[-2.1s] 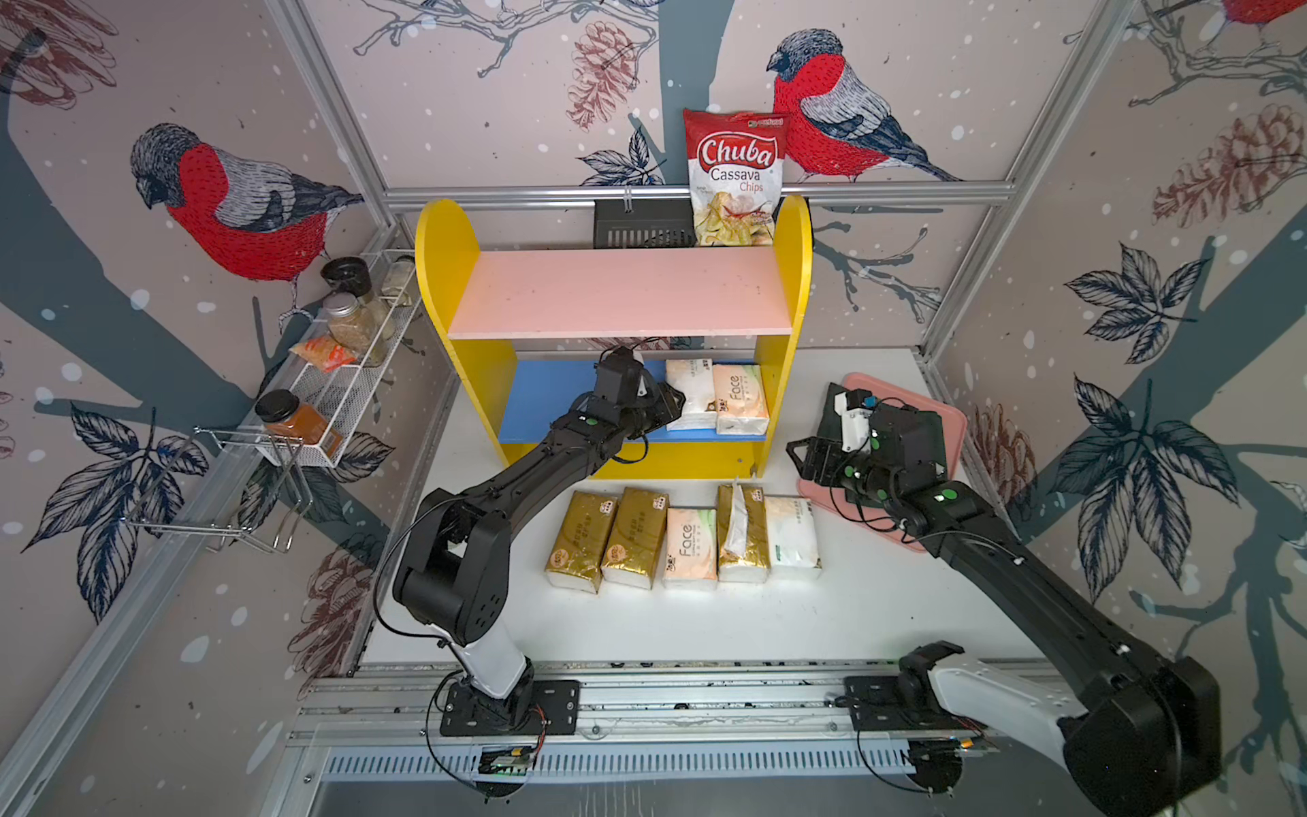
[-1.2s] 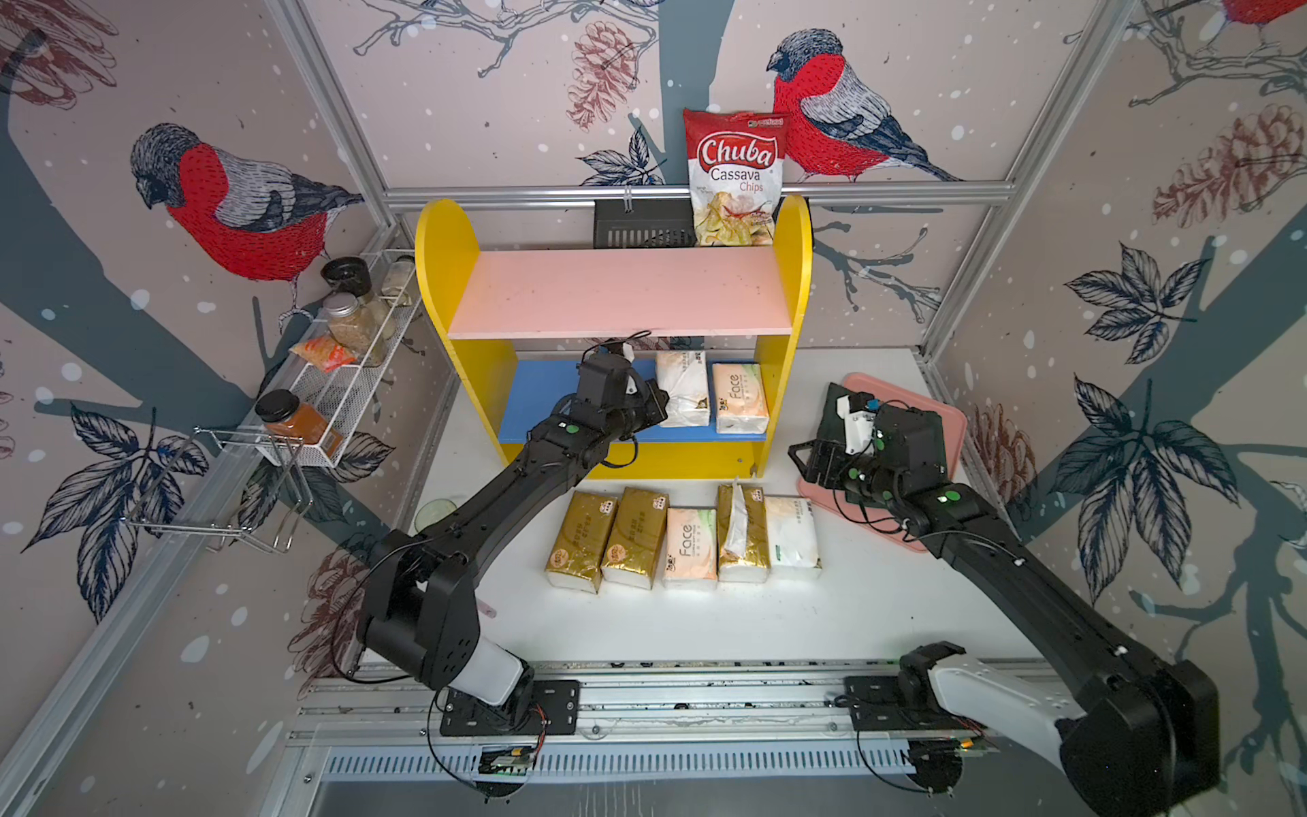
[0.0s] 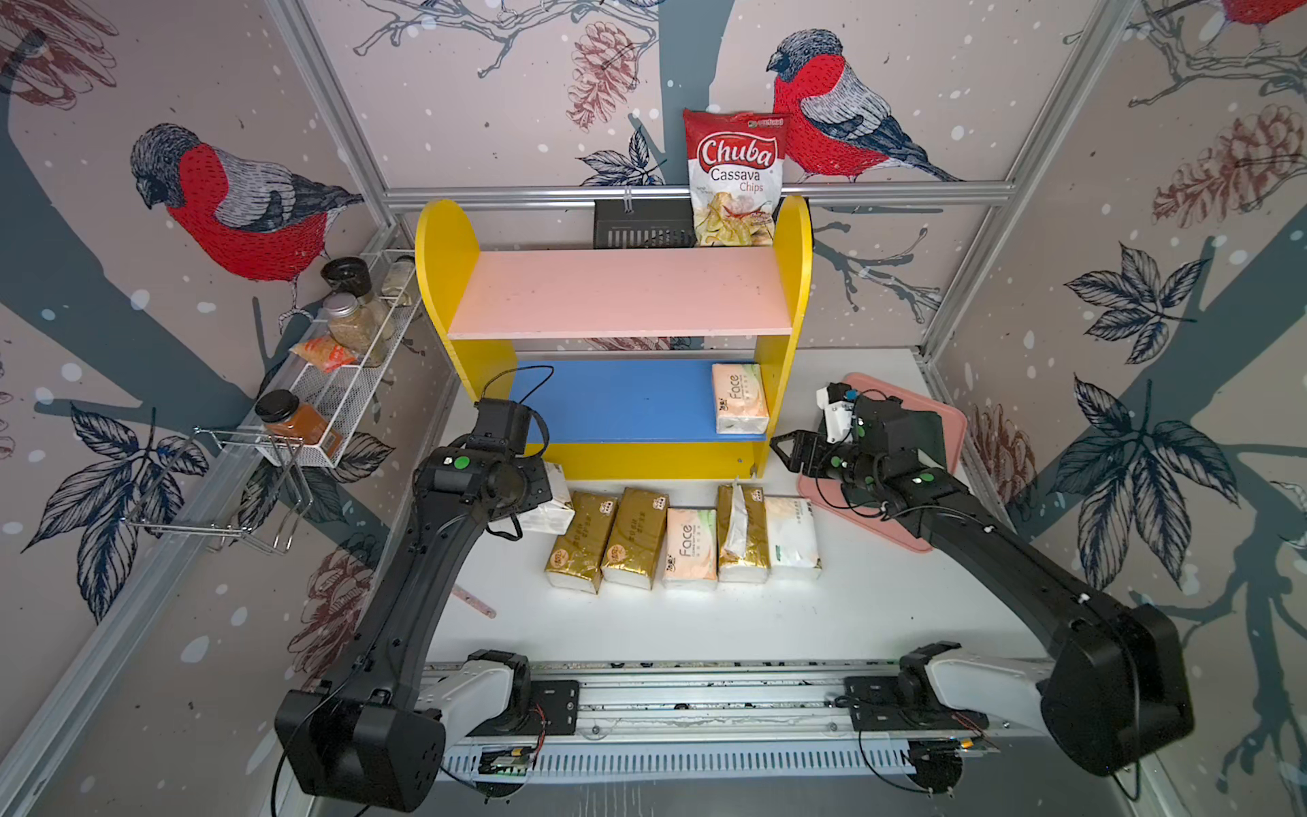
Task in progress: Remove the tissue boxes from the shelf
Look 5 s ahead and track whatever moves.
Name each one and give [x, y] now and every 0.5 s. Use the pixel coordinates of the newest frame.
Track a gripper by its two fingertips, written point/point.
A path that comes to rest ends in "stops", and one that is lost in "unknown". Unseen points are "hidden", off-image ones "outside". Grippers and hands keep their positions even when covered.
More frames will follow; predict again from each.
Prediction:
white tissue pack: [543, 498] [537, 494] [535, 502] [533, 504] [522, 509] [515, 513] [515, 513] [515, 513] [515, 513] [528, 513] [534, 514]
robot's left gripper: [524, 494]/[528, 493] [523, 486]/[527, 485] [523, 494]/[526, 493] [519, 497]/[525, 496] [500, 503]/[532, 496] [514, 494]/[542, 485] [520, 498]/[548, 489] [488, 494]/[526, 480] [490, 499]/[524, 483] [507, 505]/[538, 490] [519, 501]/[550, 487]

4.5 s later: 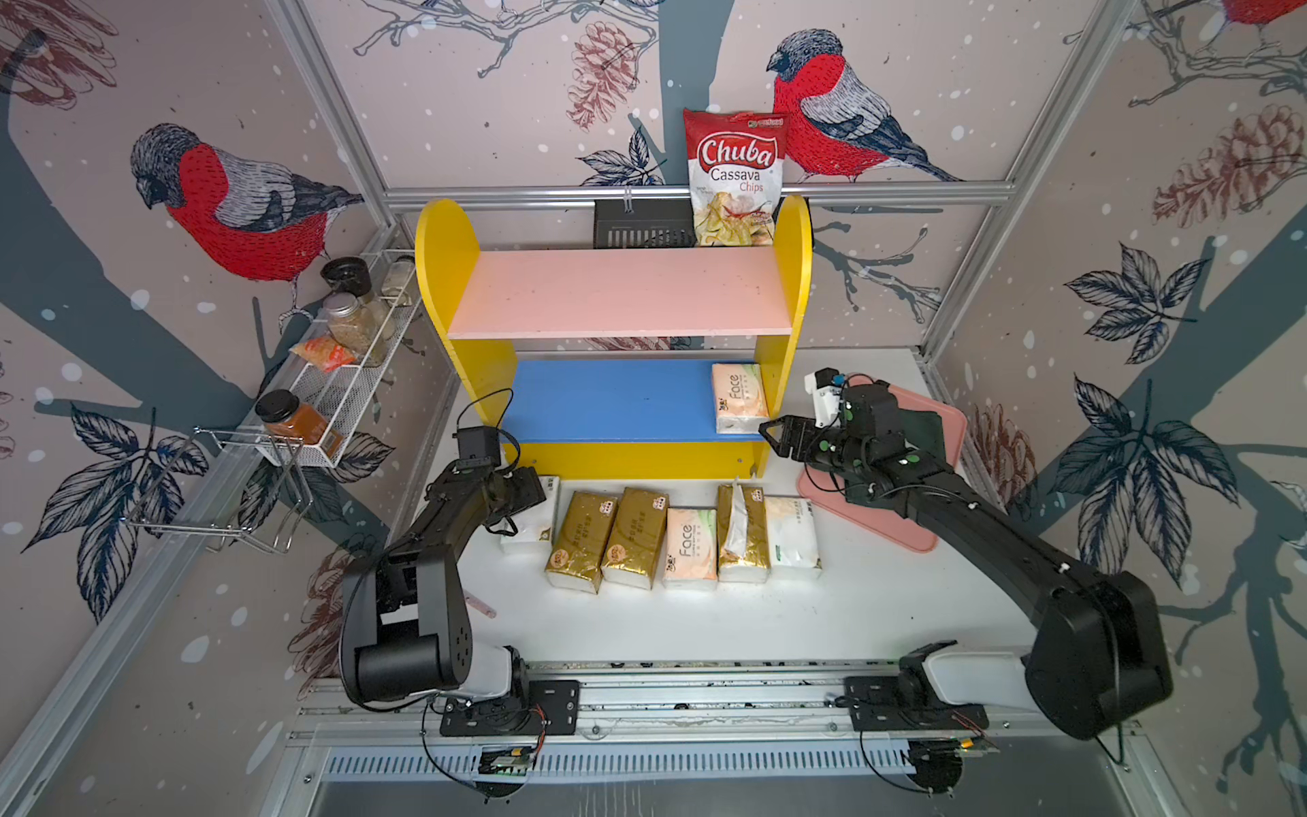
peach tissue pack: [739, 398] [739, 398] [739, 398] [739, 398] [739, 398] [737, 396] [727, 406] [754, 449] [823, 504] [849, 525] [853, 540]
robot's left gripper: [510, 505]/[541, 490] [518, 498]/[550, 484] [513, 485]/[546, 470] [519, 491]/[552, 475] [521, 494]/[554, 479] [520, 492]/[553, 476] [517, 483]/[550, 468] [518, 485]/[552, 469] [525, 485]/[558, 470] stops
robot's right gripper: [760, 428]/[787, 431] [752, 430]/[780, 431] [714, 436]/[749, 428] [681, 408]/[718, 395] [693, 420]/[726, 405] [711, 411]/[723, 406] [707, 418]/[712, 417] [707, 463]/[711, 461] [804, 527]/[809, 526] [841, 536]/[846, 537] [829, 546]/[846, 546]

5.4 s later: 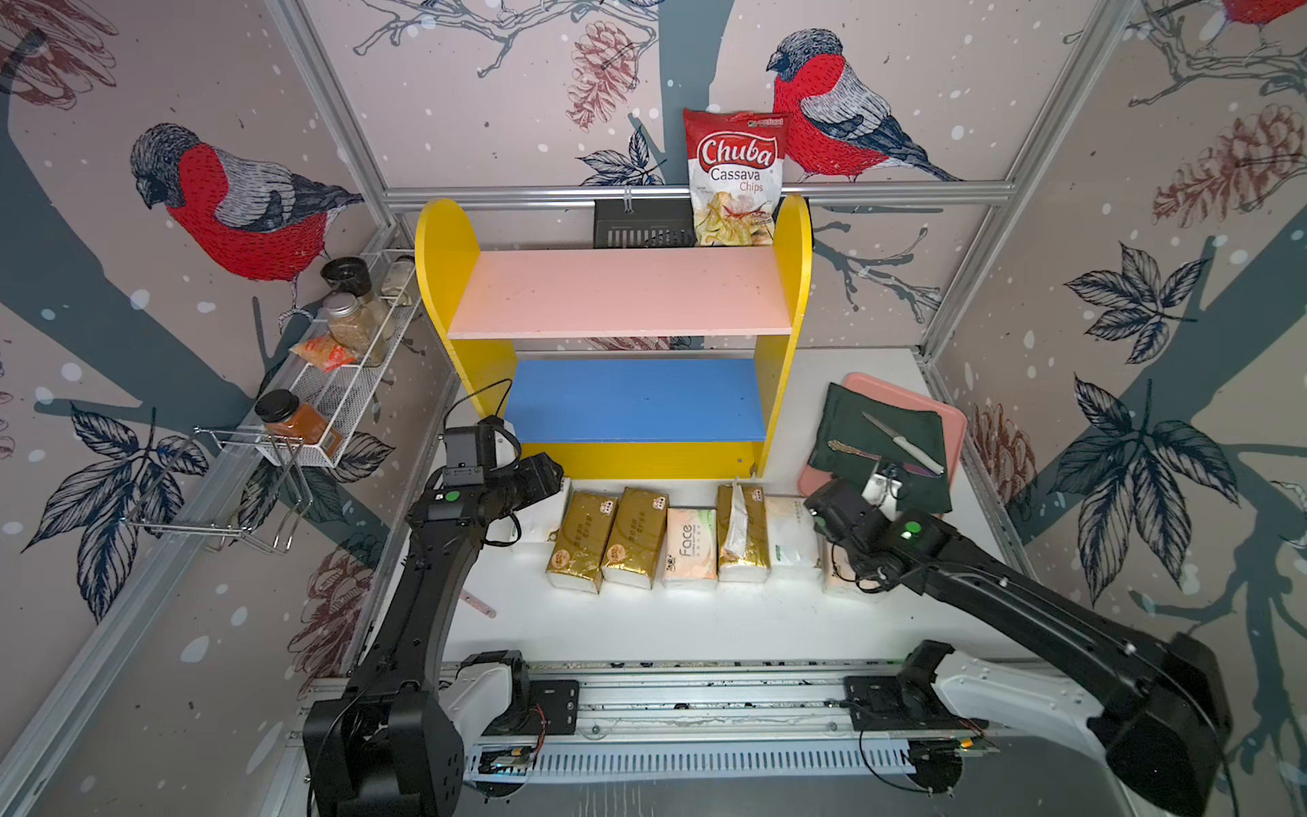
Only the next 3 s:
robot's left gripper: [529, 485]/[561, 470] [530, 487]/[563, 472] [525, 489]/[565, 471] [491, 459]/[537, 436] [501, 496]/[549, 485] [505, 462]/[555, 457] [498, 463]/[548, 455]
robot's right gripper: [834, 507]/[892, 528] [853, 505]/[893, 541] [839, 483]/[875, 516] [865, 449]/[910, 478] [907, 477]/[955, 510] [881, 463]/[934, 483] [884, 448]/[936, 467]

